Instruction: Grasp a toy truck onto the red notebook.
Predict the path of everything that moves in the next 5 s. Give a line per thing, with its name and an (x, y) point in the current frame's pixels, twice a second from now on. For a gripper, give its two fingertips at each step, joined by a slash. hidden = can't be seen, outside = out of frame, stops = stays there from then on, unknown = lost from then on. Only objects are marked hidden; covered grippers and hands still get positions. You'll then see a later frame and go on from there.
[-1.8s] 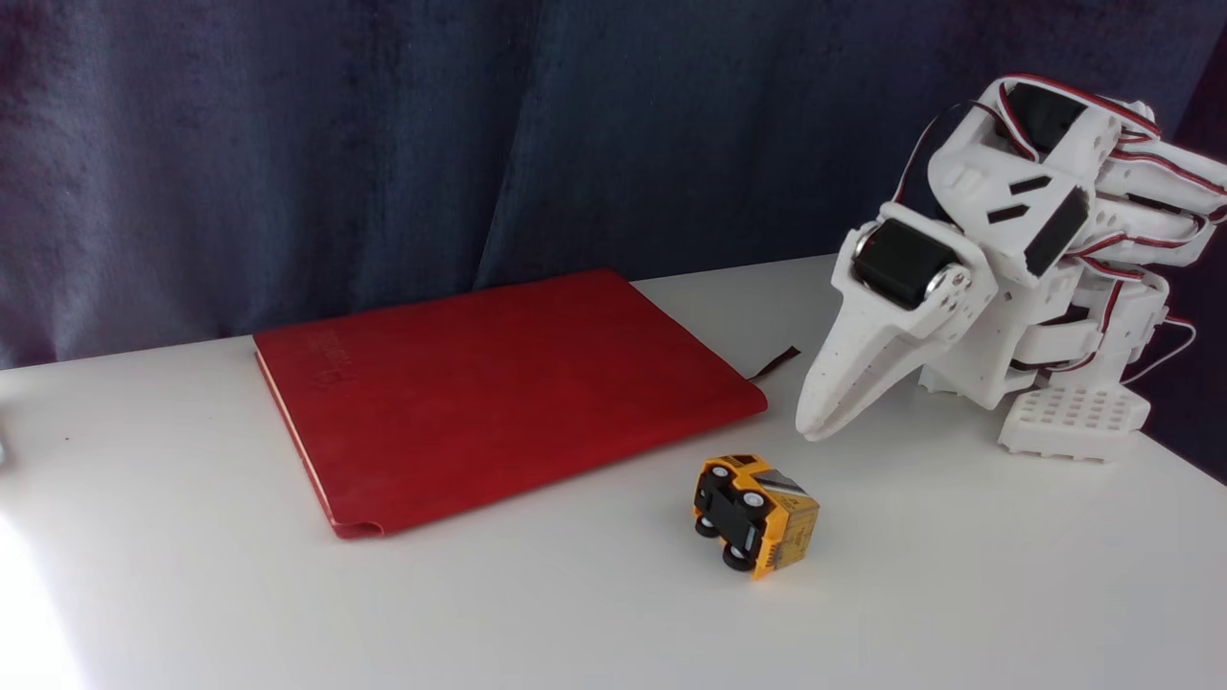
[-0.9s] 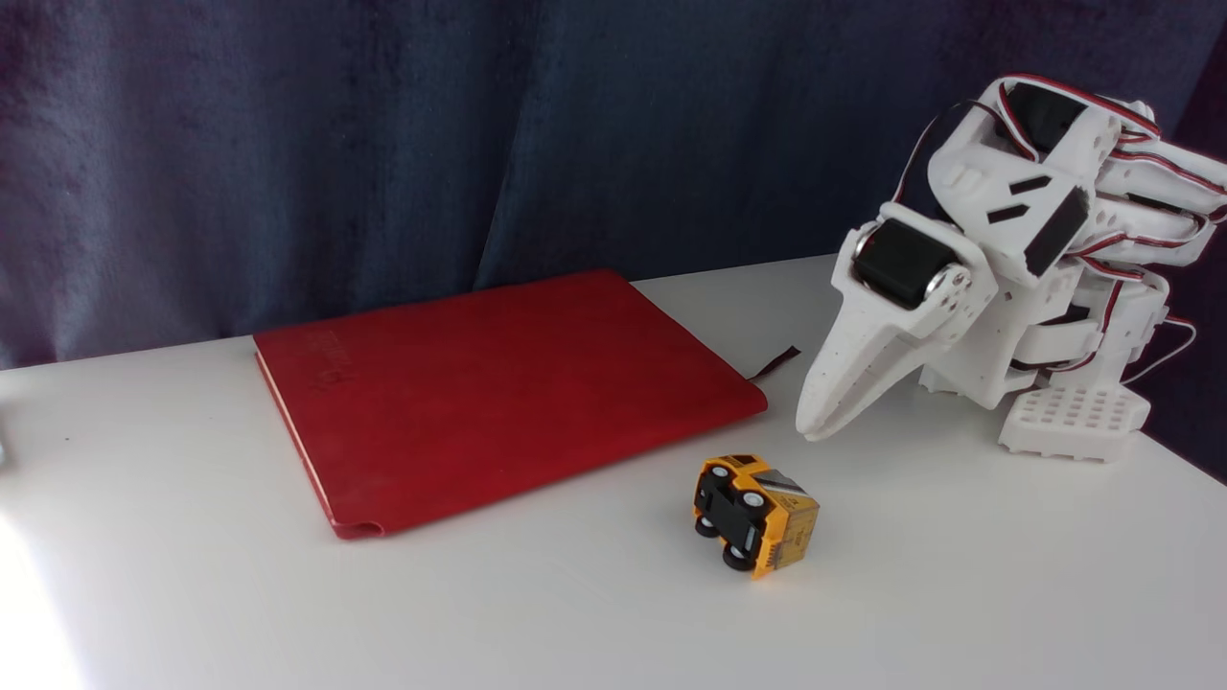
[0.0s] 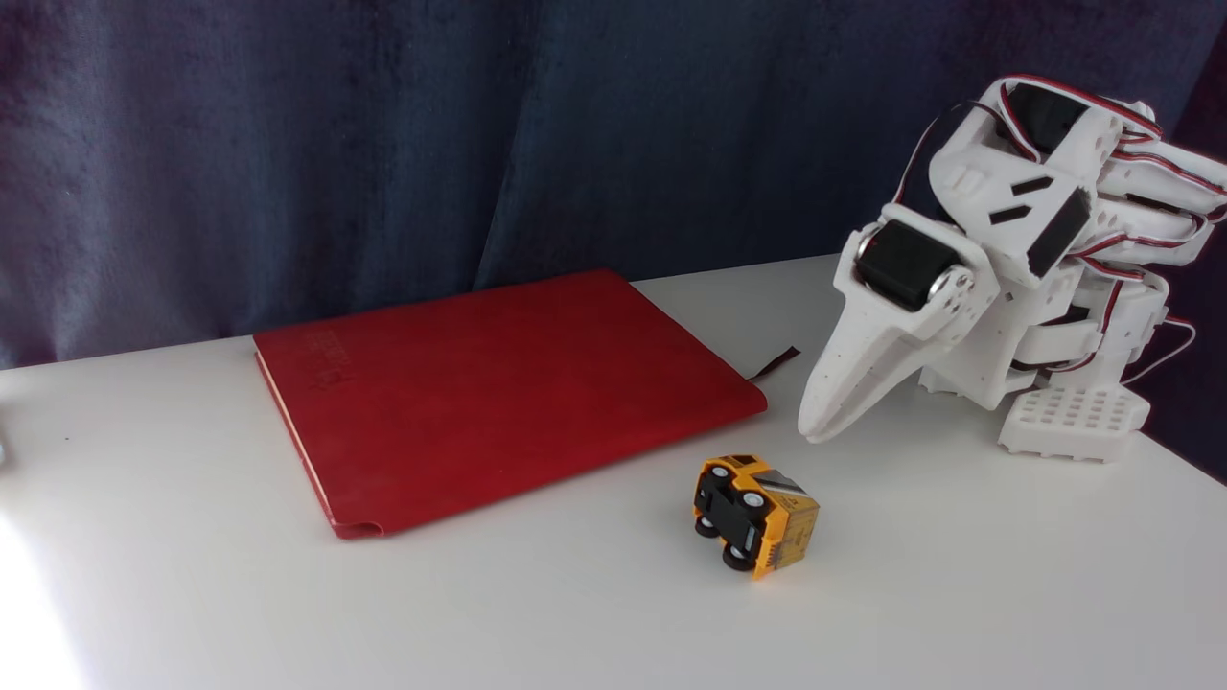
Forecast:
yellow toy truck: (755, 516) (755, 516) (755, 516) (755, 516) (755, 516) (755, 516) (771, 508) (769, 443) stops
gripper: (807, 427)/(807, 427) (807, 427)/(807, 427) (771, 341)/(760, 321) (899, 348)/(888, 329) (792, 452)/(746, 457) (786, 473)/(717, 472) (810, 508)/(743, 521) (832, 524)/(814, 531) (841, 448)/(812, 455) (774, 422)/(732, 429) (805, 449)/(769, 463)

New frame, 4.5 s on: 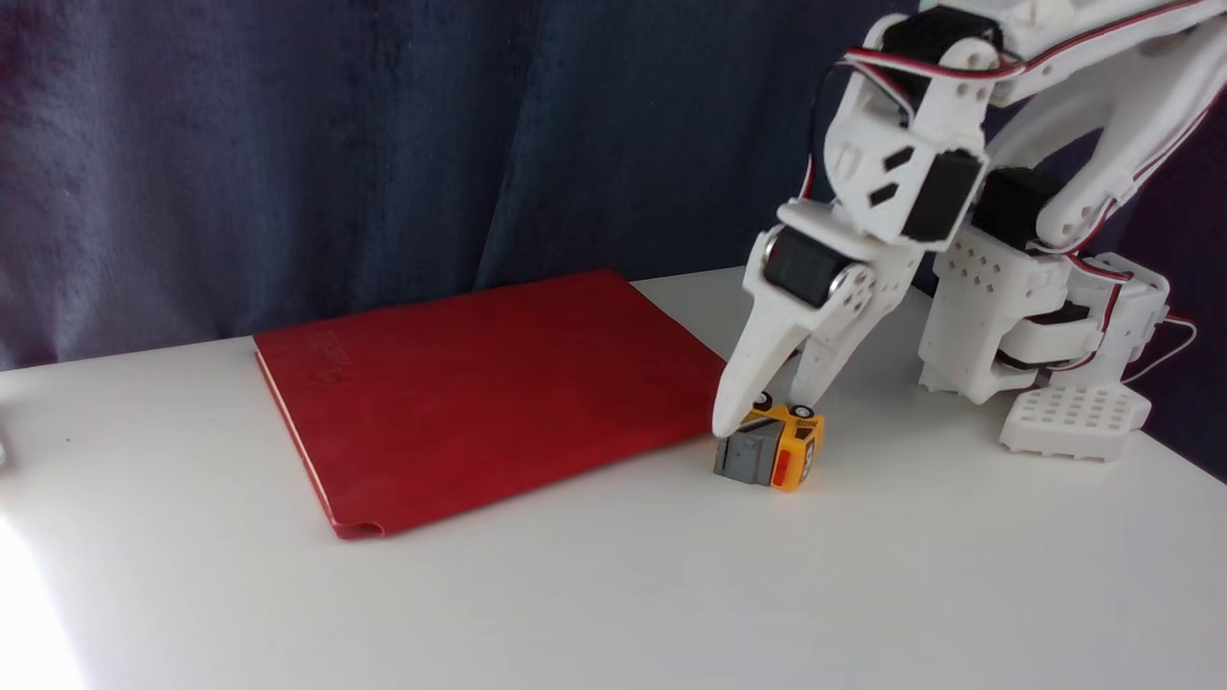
yellow toy truck: (769, 443) (776, 438) (783, 434) (790, 429) (767, 273) (642, 303) (623, 326) stops
gripper: (774, 422)/(732, 429) (805, 449)/(769, 463) (783, 448)/(751, 465) (782, 445)/(768, 454) (744, 272)/(730, 274) (636, 323)/(619, 330) (633, 347)/(611, 359) (644, 306)/(617, 322) (813, 347)/(811, 349) (838, 386)/(838, 382) (841, 441)/(841, 440)

